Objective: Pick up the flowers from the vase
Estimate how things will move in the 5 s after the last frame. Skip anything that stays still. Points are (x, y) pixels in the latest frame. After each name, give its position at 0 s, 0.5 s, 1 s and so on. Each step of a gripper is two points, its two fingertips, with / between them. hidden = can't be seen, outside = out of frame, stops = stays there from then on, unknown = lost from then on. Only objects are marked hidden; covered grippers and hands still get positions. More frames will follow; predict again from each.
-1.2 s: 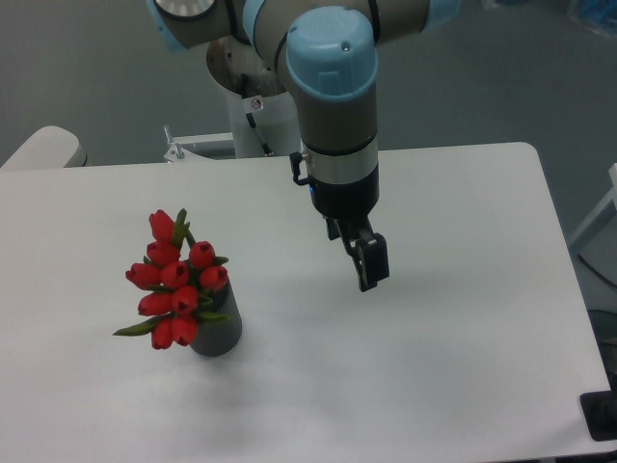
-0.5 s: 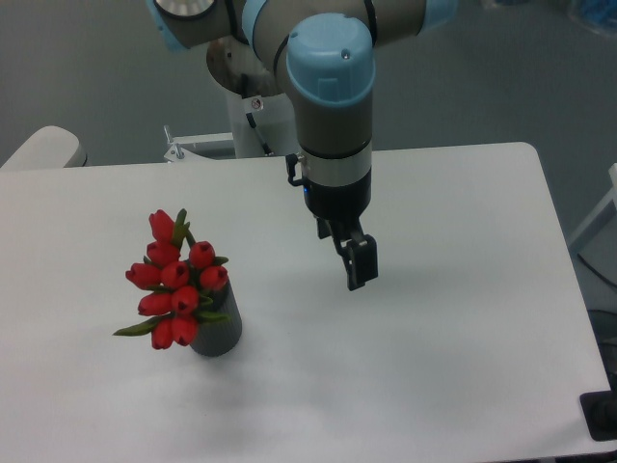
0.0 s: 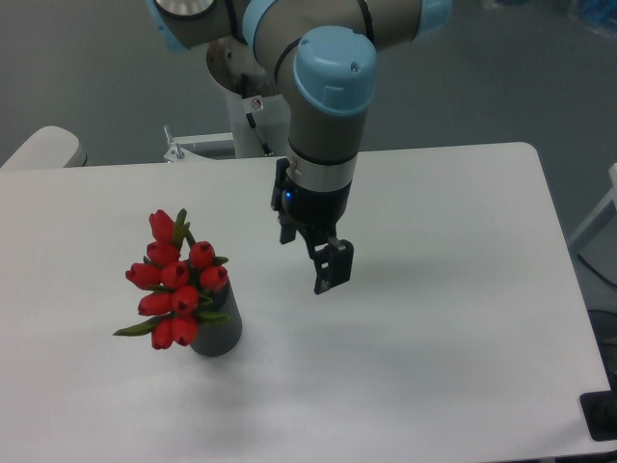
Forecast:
red tulip bouquet: (177, 283) (177, 283) (177, 283) (177, 283) (176, 283) (175, 283) (175, 283) (168, 280) (165, 277) (176, 270) (178, 256)
gripper: (324, 287)/(292, 241) (305, 279)/(267, 235) (263, 282)/(224, 235) (240, 290)/(203, 243) (212, 295)/(179, 246) (199, 300)/(169, 251) (199, 304)/(168, 257) (186, 297)/(172, 275) (189, 296)/(178, 279) (198, 290)/(184, 273) (190, 275)/(175, 257)

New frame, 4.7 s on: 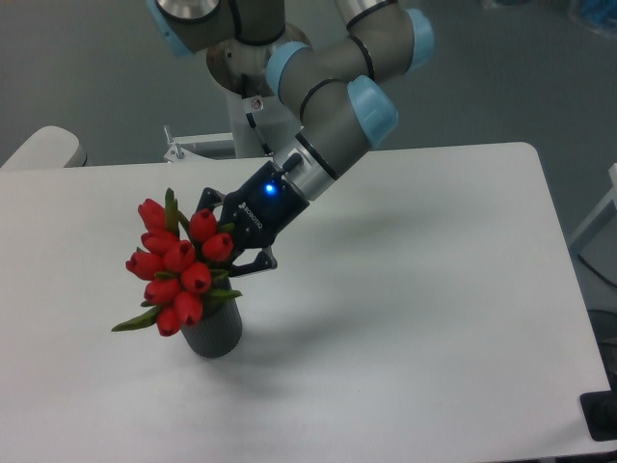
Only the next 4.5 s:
red tulip bouquet: (181, 266) (176, 248) (170, 229) (179, 217) (197, 210) (215, 204) (251, 201) (358, 232) (400, 262) (412, 275)
gripper: (198, 285)/(184, 268) (185, 267)/(170, 248) (174, 257)/(159, 237) (195, 255)/(178, 235) (214, 251)/(196, 232) (218, 241)/(200, 223) (248, 236)/(229, 217) (366, 255)/(344, 240) (400, 286)/(377, 273) (413, 290)/(390, 279)

